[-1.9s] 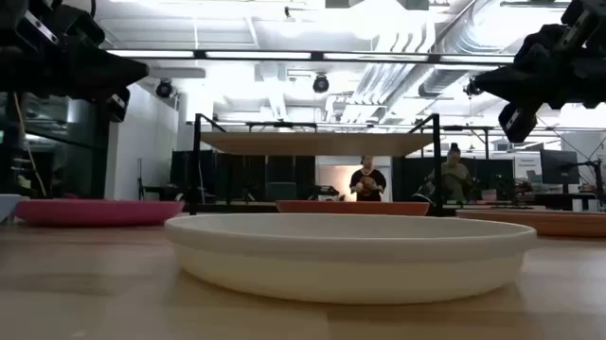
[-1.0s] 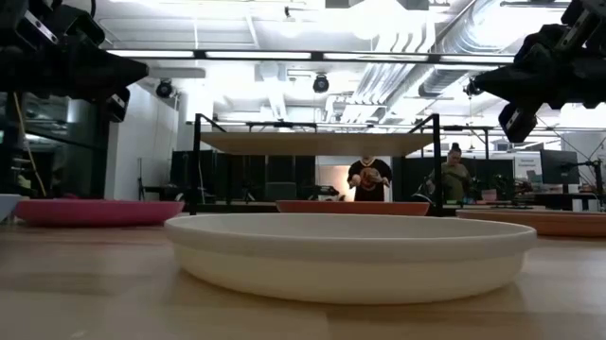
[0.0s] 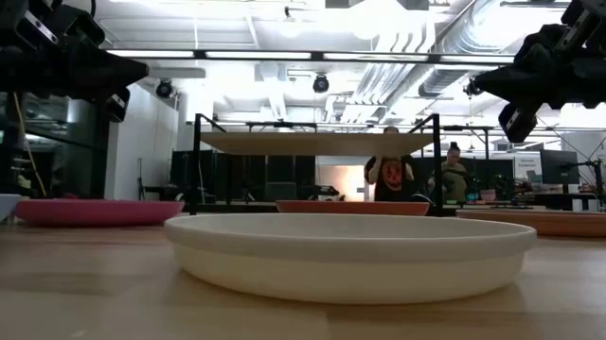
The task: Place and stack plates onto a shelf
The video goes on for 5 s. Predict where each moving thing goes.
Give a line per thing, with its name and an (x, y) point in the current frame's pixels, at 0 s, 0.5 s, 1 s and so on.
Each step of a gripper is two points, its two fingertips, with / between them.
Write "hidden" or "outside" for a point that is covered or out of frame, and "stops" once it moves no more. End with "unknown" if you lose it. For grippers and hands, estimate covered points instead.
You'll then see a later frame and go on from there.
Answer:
red-orange plate: (352, 210) (352, 210) (352, 210) (352, 210) (352, 210) (352, 210) (352, 210) (352, 210) (352, 210) (354, 210) (352, 126)
white plate: (350, 257) (350, 257) (350, 257) (350, 257) (350, 257) (350, 257) (350, 257) (350, 257) (350, 257) (350, 257) (372, 275)
robot's right gripper: (475, 84)/(475, 84) (475, 84)/(475, 84) (475, 84)/(475, 84) (475, 84)/(475, 84) (475, 84)/(475, 84) (465, 62)/(465, 62) outside (403, 89)/(417, 104) (415, 197)/(437, 204) (411, 217)/(430, 223) (405, 168)/(405, 168)

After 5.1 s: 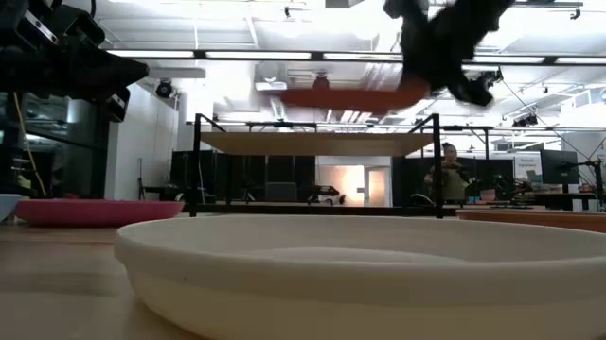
red-orange plate: (351, 98) (362, 104) (354, 121) stops
robot's left gripper: (147, 71)/(147, 71) (147, 71)/(147, 71) (147, 71)/(147, 71) (147, 71)/(147, 71) (147, 71)/(147, 71) (147, 71)/(147, 71) (147, 71)/(147, 71) (152, 24)/(152, 24) outside (141, 65)/(140, 44) (84, 170)/(85, 167)
robot's right gripper: (392, 111)/(392, 111) (409, 99)/(409, 99) (397, 124)/(397, 124) (402, 121)/(408, 124) (416, 84)/(426, 92) outside/(403, 6) outside outside outside outside outside

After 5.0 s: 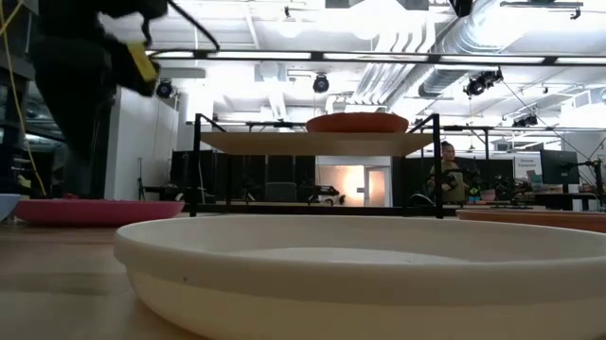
pink plate: (98, 212) (98, 212) (97, 199) (93, 164) (181, 145) (269, 127) (357, 108) (361, 112) (364, 116) stops
robot's left gripper: (85, 167)/(85, 164) (100, 198)/(99, 201) (89, 222)/(86, 228) (86, 120)/(86, 120) outside (317, 67)/(317, 67) (337, 114)/(336, 114) (347, 98)/(345, 104) (304, 13)/(307, 5) outside outside
robot's right gripper: outside outside outside outside outside outside outside outside outside (381, 54)/(381, 54) (395, 87)/(395, 87)

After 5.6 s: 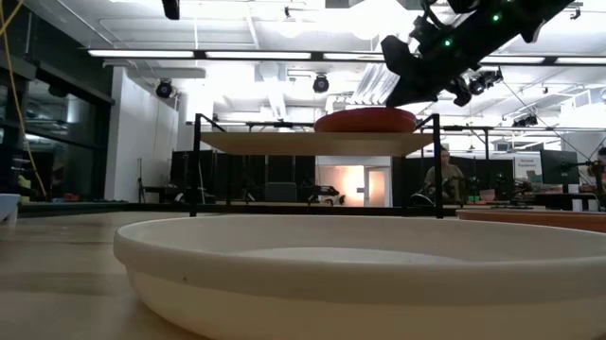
terracotta plate: (540, 224) (540, 224) (540, 224) (540, 224) (540, 224) (540, 224) (540, 224) (540, 224) (536, 200) (446, 115) (303, 54)
robot's right gripper: (388, 103)/(388, 103) (388, 105)/(388, 105) (385, 97)/(385, 97) (374, 31)/(374, 31) outside (490, 105)/(492, 119) (521, 184)/(524, 185) (530, 231)/(536, 227) (547, 214)/(547, 214) (513, 36)/(513, 36) outside

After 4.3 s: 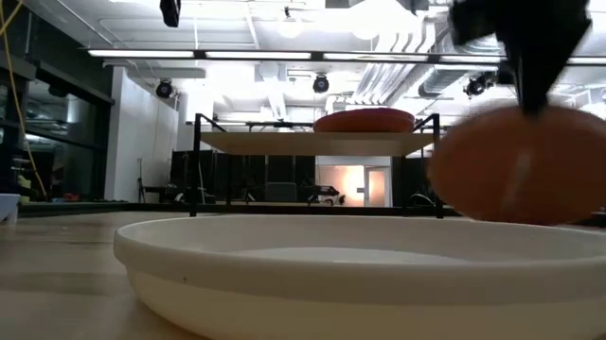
terracotta plate: (526, 165) (328, 40) (267, 76) (267, 105) (266, 120) (264, 125) stops
robot's left gripper: outside outside outside outside outside outside outside outside outside outside (128, 66)/(117, 45)
robot's right gripper: (524, 121)/(524, 121) outside (285, 67)/(285, 67) (277, 114)/(277, 114) (273, 113)/(273, 113) (291, 80)/(293, 83) outside/(353, 3) (399, 26)/(399, 48) outside outside outside

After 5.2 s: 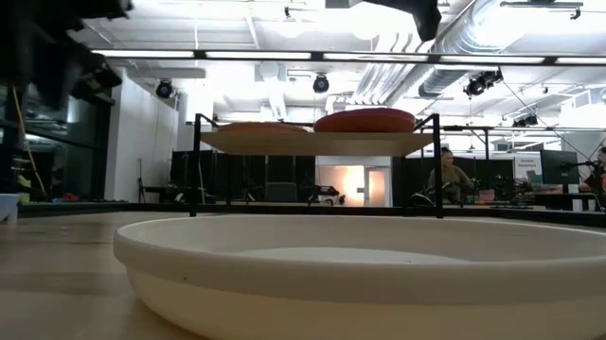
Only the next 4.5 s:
blue plate: (4, 207) (34, 164) (63, 122) (107, 88) (206, 88) (306, 88) (364, 97) (362, 111) stops
robot's left gripper: (55, 109)/(22, 87) (13, 206)/outside outside (185, 65)/(185, 64) (292, 58)/(292, 58) (329, 102)/(329, 102) (321, 104)/(323, 102) (322, 99)/(330, 91) outside outside
robot's right gripper: outside outside outside/(366, 9) outside outside outside outside outside outside outside

